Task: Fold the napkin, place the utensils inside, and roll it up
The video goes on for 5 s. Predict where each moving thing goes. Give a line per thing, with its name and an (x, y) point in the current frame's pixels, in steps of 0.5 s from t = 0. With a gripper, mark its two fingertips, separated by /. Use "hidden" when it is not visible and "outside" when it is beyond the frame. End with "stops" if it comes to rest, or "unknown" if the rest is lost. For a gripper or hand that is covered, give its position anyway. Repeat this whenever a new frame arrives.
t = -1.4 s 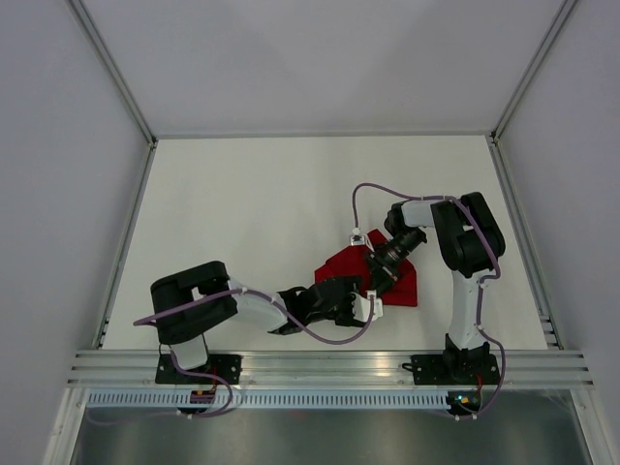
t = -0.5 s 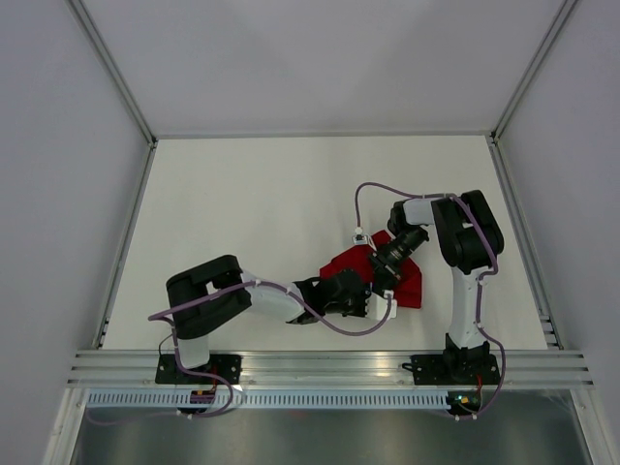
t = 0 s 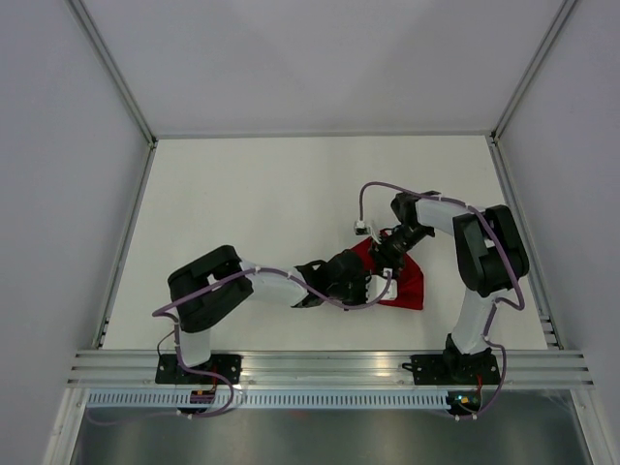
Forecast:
red napkin: (374, 277) (369, 276) (364, 275) (361, 274) (359, 273) (357, 272) (357, 272) (358, 269) (358, 265) (360, 266) (365, 273)
robot's left gripper: (372, 298)/(372, 302) (370, 297)/(370, 299) (366, 298)/(367, 299) (359, 292)/(359, 293) (358, 292)/(358, 293) (358, 292)/(359, 293) (358, 292)/(358, 293) (353, 282)/(356, 284) (330, 246)/(337, 251) (332, 247)/(346, 263) (349, 270)/(356, 293)
robot's right gripper: (376, 286)/(377, 278) (380, 261)/(383, 248) (385, 275)/(389, 259) (385, 267)/(391, 252) (370, 297)/(371, 277) (363, 302)/(363, 282) (359, 292)/(359, 287) (360, 292)/(360, 287) (363, 287)/(362, 284) (363, 287)/(363, 284) (367, 294)/(367, 292)

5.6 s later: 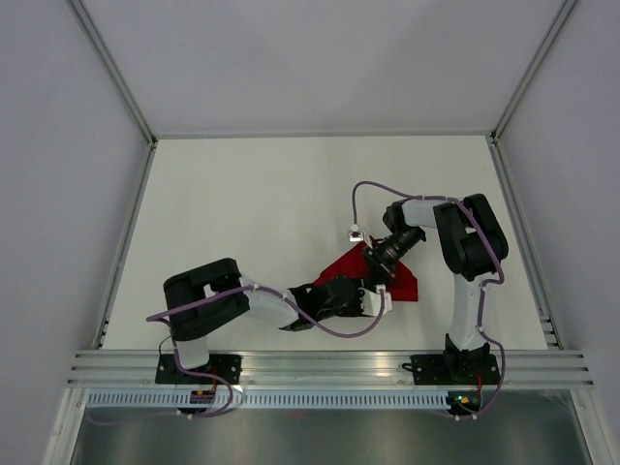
robot's left gripper: (363, 283)/(366, 299) (367, 294)/(367, 294) (367, 292)/(367, 292) (366, 288)/(366, 288) (364, 288)/(364, 288) (362, 290)/(362, 290) (350, 283)/(355, 286) (335, 260)/(342, 267) (335, 257)/(346, 271) (358, 279)/(362, 299) (358, 284)/(360, 297)
robot's right gripper: (368, 295)/(368, 293) (369, 295)/(369, 293) (377, 268)/(379, 259) (393, 267)/(398, 252) (374, 297)/(376, 277) (365, 290)/(366, 283) (363, 287)/(363, 283) (363, 283)/(363, 279) (360, 284)/(360, 281) (362, 293)/(362, 291) (364, 296)/(364, 293)

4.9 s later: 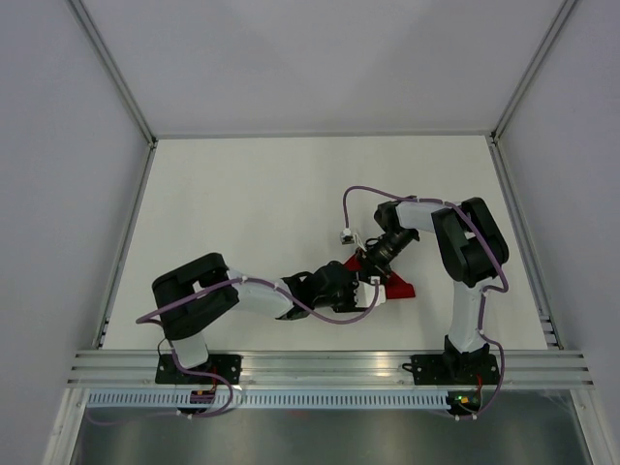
robot's left gripper: (358, 282)/(359, 299) (362, 293)/(362, 295) (361, 289)/(362, 292) (360, 285)/(360, 287) (360, 285)/(360, 286) (358, 290)/(359, 291) (356, 289)/(359, 292) (343, 273)/(347, 277) (320, 253)/(332, 263) (344, 264)/(354, 284) (356, 279)/(359, 301)
robot's right gripper: (364, 296)/(364, 293) (366, 295)/(366, 293) (371, 272)/(373, 261) (399, 238)/(407, 224) (379, 292)/(381, 271) (365, 295)/(366, 274) (363, 289)/(363, 283) (363, 290)/(362, 285) (362, 287)/(362, 283) (364, 291)/(363, 289) (365, 298)/(365, 295)

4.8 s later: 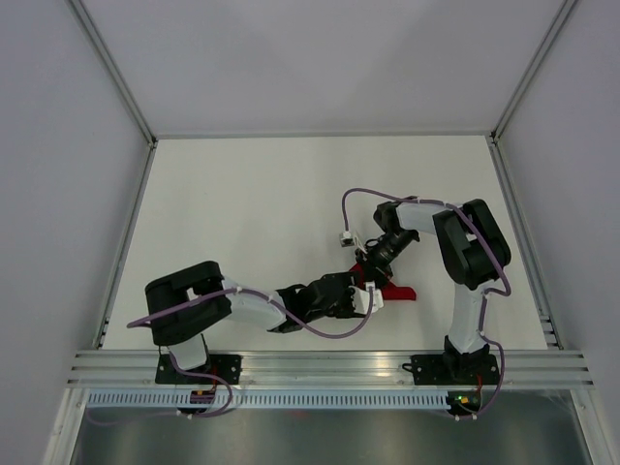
robot's left gripper: (356, 276)/(361, 298) (360, 287)/(361, 300) (363, 292)/(363, 299) (364, 291)/(364, 298) (362, 287)/(362, 290) (363, 290)/(363, 291) (362, 295)/(362, 296) (360, 293)/(362, 295) (348, 279)/(351, 283) (333, 259)/(339, 266) (354, 265)/(362, 281)
robot's right gripper: (365, 296)/(364, 294) (366, 298)/(366, 296) (369, 299)/(369, 294) (376, 271)/(378, 261) (399, 256)/(407, 238) (379, 299)/(381, 277) (369, 300)/(370, 281) (367, 294)/(367, 288) (369, 292)/(369, 286) stops

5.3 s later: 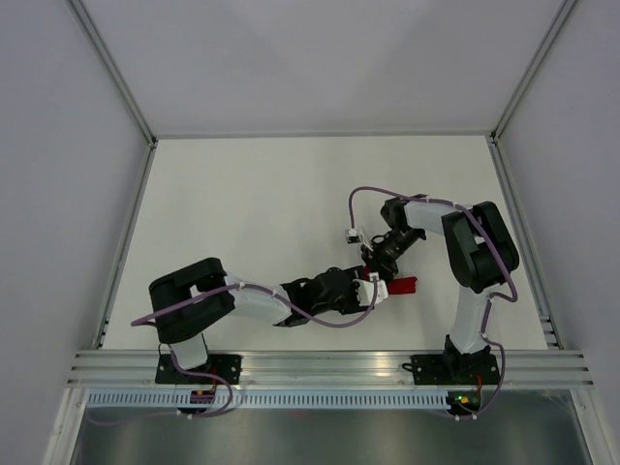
robot's left gripper: (360, 275)/(365, 295) (366, 284)/(367, 292) (369, 290)/(369, 291) (371, 290)/(371, 291) (369, 289)/(369, 289) (364, 294)/(364, 294) (363, 295)/(363, 296) (362, 294)/(363, 296) (352, 272)/(355, 277) (321, 254)/(328, 261) (346, 273)/(354, 287)
robot's right gripper: (370, 292)/(369, 288) (370, 293)/(370, 289) (372, 294)/(372, 286) (385, 263)/(387, 251) (400, 269)/(406, 249) (378, 296)/(380, 273) (368, 297)/(369, 275) (368, 295)/(368, 286) (368, 294)/(368, 288) (369, 291)/(369, 286) (369, 288)/(369, 283)

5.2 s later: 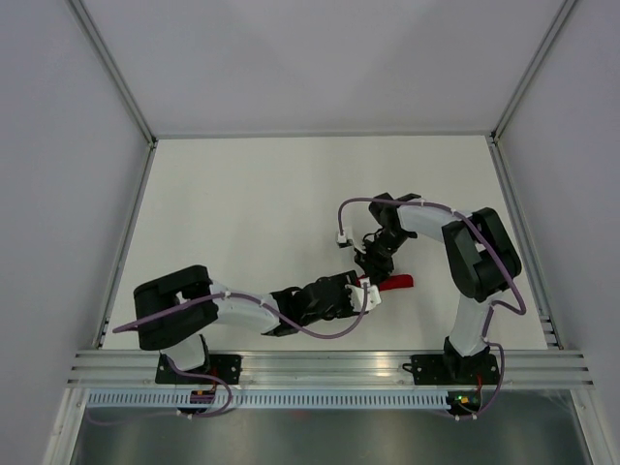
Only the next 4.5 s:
red napkin: (360, 286) (361, 285) (363, 282) (369, 275) (380, 264) (390, 254) (392, 248) (390, 244) stops
robot's left gripper: (355, 278)/(361, 296) (361, 279)/(363, 291) (364, 282)/(364, 282) (370, 276)/(370, 277) (381, 264)/(381, 264) (387, 256)/(387, 256) (390, 250)/(390, 250) (386, 248)/(393, 250) (385, 248)/(396, 252) (382, 249)/(397, 253)
robot's right gripper: (369, 287)/(368, 283) (369, 287)/(369, 283) (369, 288)/(370, 277) (375, 234)/(384, 221) (405, 218)/(418, 210) (407, 237)/(421, 232) (395, 231)/(408, 229) (386, 220)/(398, 218) (380, 215)/(392, 212) (380, 214)/(392, 211)

